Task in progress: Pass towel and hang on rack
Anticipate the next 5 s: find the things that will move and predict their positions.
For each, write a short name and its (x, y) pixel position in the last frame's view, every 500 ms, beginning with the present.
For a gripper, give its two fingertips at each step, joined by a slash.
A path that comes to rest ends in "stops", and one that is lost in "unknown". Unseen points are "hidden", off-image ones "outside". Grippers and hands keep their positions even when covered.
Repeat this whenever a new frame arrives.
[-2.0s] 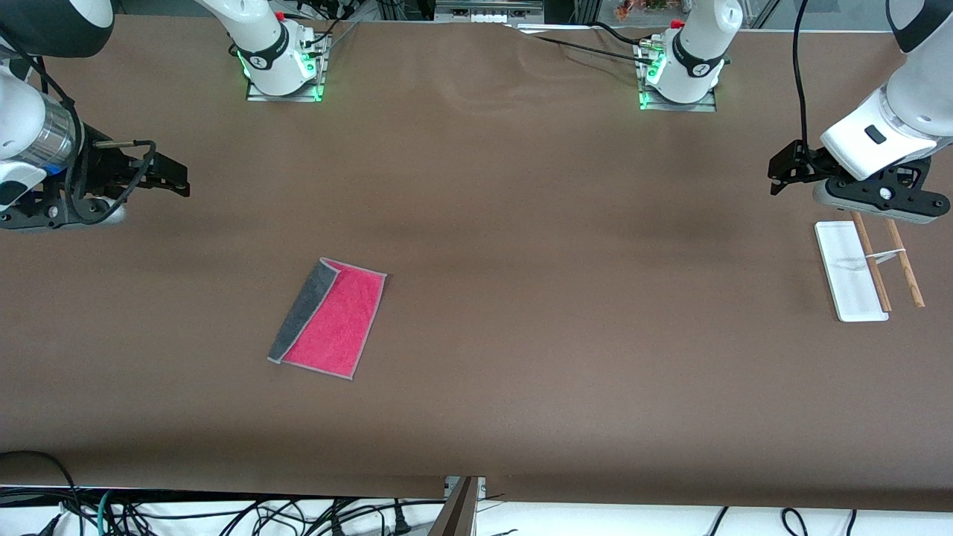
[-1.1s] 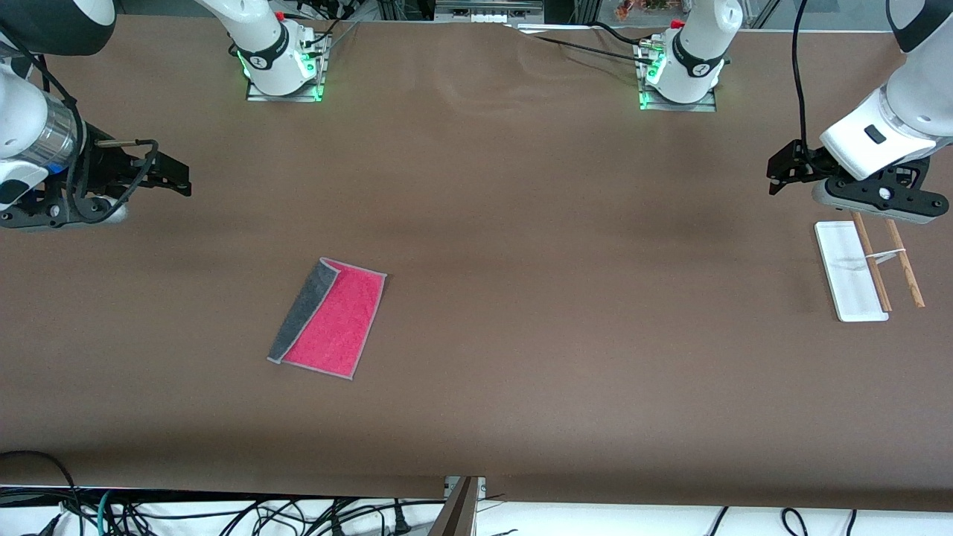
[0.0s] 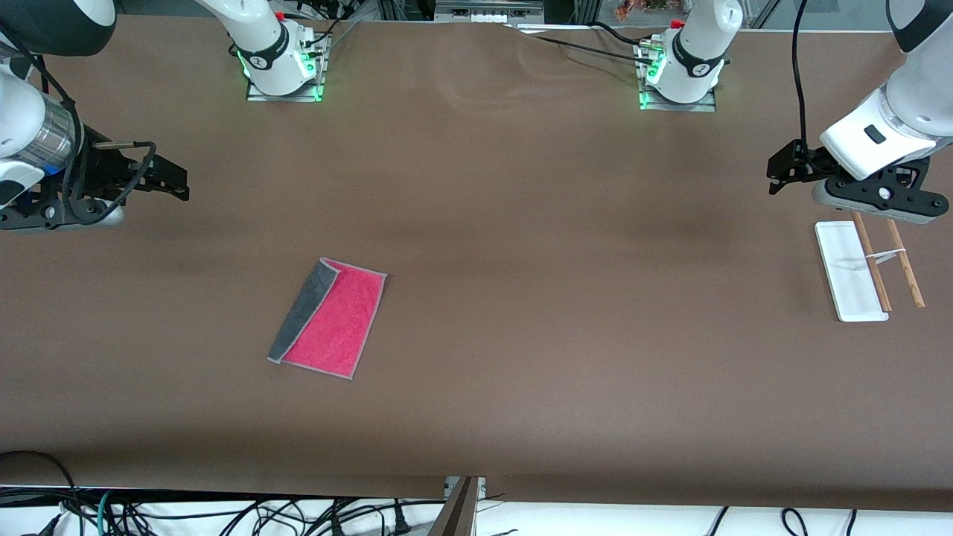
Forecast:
robot's right gripper: (128, 200)/(185, 195) (135, 204)/(192, 199) (168, 219)/(221, 213) (253, 260)/(297, 257) (317, 283)/(356, 283) (318, 281)/(356, 280) (317, 275)/(352, 274) (315, 275)/(347, 274) (320, 272)/(342, 271) (329, 271)/(333, 271) (323, 273)/(327, 273)

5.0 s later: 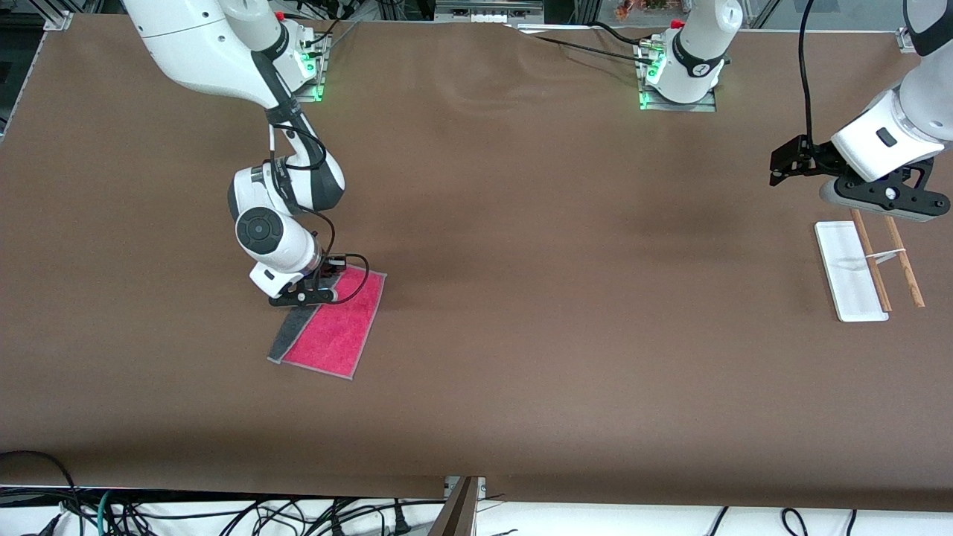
pink and grey towel: (331, 317) (331, 317) (329, 317) (328, 317) (340, 303) (394, 277) (464, 249) (533, 221) (567, 208) (588, 200) (585, 201)
robot's left gripper: (774, 180)/(833, 192) (774, 180)/(833, 192) (774, 180)/(833, 192) (774, 180)/(833, 192) (774, 180)/(833, 192) (772, 181)/(830, 193) (753, 191)/(801, 207) (697, 189)/(723, 224) (659, 177)/(662, 228) (638, 163)/(631, 214) (608, 172)/(604, 198)
robot's right gripper: (323, 273)/(327, 273) (310, 274)/(340, 272) (318, 275)/(336, 274) (326, 275)/(327, 275) (316, 268)/(318, 268) (346, 232)/(347, 232) (437, 201)/(438, 201) (531, 188)/(533, 189) (583, 173)/(584, 175) (593, 168)/(594, 169) (593, 168)/(594, 170)

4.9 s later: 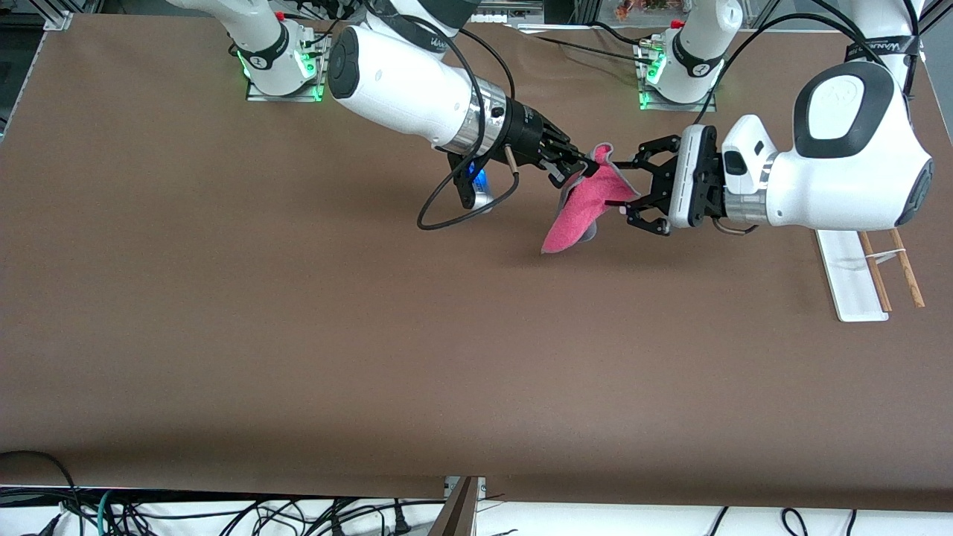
pink and grey towel: (587, 201) (582, 201) (612, 222) (666, 241) (795, 248) (866, 255) (898, 256) (887, 259) (877, 264) stops
robot's left gripper: (615, 166)/(609, 205) (606, 186)/(606, 187) (615, 190)/(615, 191) (698, 211)/(698, 212) (861, 219)/(861, 220) outside outside outside outside outside (849, 223)/(897, 256)
robot's right gripper: (593, 168)/(594, 170) (593, 169)/(594, 170) (582, 167)/(593, 186) (532, 191)/(553, 231) (403, 214)/(437, 240) (278, 202)/(320, 211) (159, 200)/(211, 195) (130, 202)/(190, 198) stops

